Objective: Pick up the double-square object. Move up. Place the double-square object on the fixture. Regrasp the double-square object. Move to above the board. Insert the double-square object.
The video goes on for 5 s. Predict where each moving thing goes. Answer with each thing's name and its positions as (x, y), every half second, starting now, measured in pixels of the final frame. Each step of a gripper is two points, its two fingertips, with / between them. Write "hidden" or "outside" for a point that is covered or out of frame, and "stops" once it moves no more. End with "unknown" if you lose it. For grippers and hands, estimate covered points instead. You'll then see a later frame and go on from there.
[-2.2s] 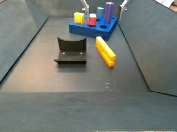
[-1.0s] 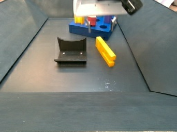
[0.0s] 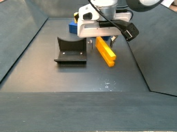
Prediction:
yellow double-square peg: (105, 51) (105, 51) (105, 51) (105, 51) (106, 47) (107, 40) (109, 30) (110, 18) (104, 16) (88, 24) (73, 28)
gripper: (93, 48)/(110, 47) (94, 48)/(111, 47) (99, 48)/(107, 48) (99, 49)/(107, 48) (99, 46)/(107, 46) (100, 38)/(108, 38) (100, 29)/(109, 29) (101, 17)/(111, 16) (95, 17)/(105, 17) (82, 22)/(92, 23) (70, 25)/(81, 26)

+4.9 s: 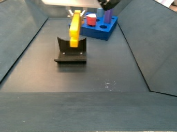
yellow double-square peg: (75, 28) (71, 24) (71, 16) (72, 18) (73, 22) (72, 28) (72, 36) (72, 39) stops
gripper: (73, 25)/(83, 25) (65, 17)/(75, 18) (67, 10)/(77, 10) (68, 8)/(77, 8) (68, 8)/(78, 7) (69, 24)/(78, 24) (69, 31)/(77, 31) (65, 31)/(81, 32) (61, 20)/(81, 21) (58, 4)/(81, 5) outside

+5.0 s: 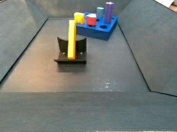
yellow double-square peg: (72, 39) (72, 39) (72, 39) (72, 39) (72, 39) (72, 39) (72, 39) (72, 39) (72, 39) (71, 39) (70, 23)
gripper: outside outside outside outside outside outside outside (59, 13)/(81, 12) (61, 27)/(81, 26) (67, 31)/(76, 31) (66, 17)/(75, 16)

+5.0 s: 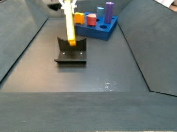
yellow double-square peg: (70, 23) (69, 9) (67, 1) hidden hidden hidden hidden hidden hidden (91, 1) (90, 3)
gripper: (66, 17)/(75, 16) outside outside outside outside outside outside outside outside outside outside

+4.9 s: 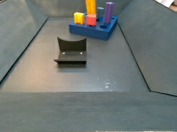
yellow double-square peg: (91, 3) (89, 4) (85, 4) (84, 5) (84, 5) (83, 5) (83, 5) (84, 6) (85, 7) stops

